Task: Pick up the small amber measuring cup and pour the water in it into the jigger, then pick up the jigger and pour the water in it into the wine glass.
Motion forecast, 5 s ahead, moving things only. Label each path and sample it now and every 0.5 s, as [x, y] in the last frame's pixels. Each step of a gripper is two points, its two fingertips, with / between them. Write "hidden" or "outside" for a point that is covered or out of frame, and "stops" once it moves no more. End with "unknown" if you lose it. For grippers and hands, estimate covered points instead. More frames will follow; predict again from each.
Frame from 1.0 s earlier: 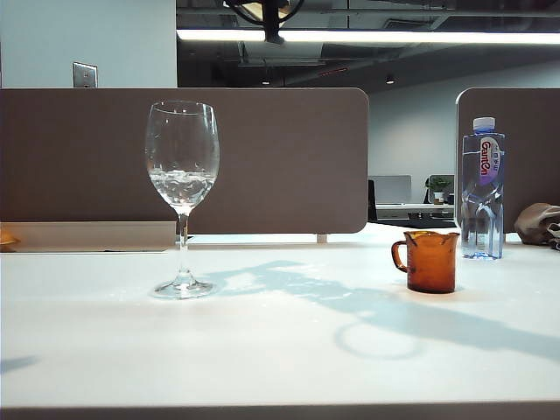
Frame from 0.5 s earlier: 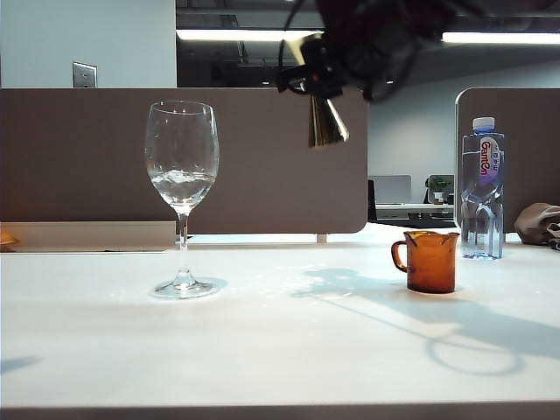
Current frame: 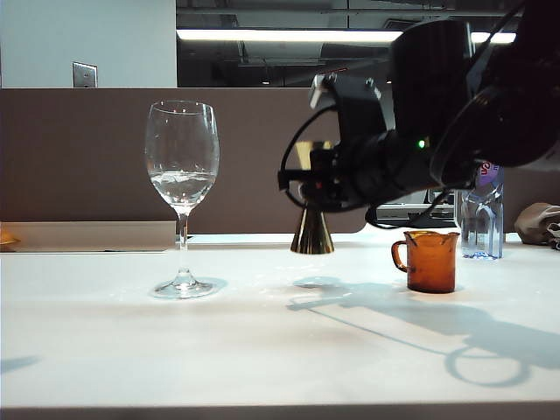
gold double-cone jigger: [312, 198] [308, 233] [301, 237] stops
robot's right gripper: [304, 189]/[311, 189] [300, 228]/[307, 228] [284, 229]/[311, 230] [301, 229]/[340, 230] [457, 163]/[458, 163] outside outside outside outside outside outside

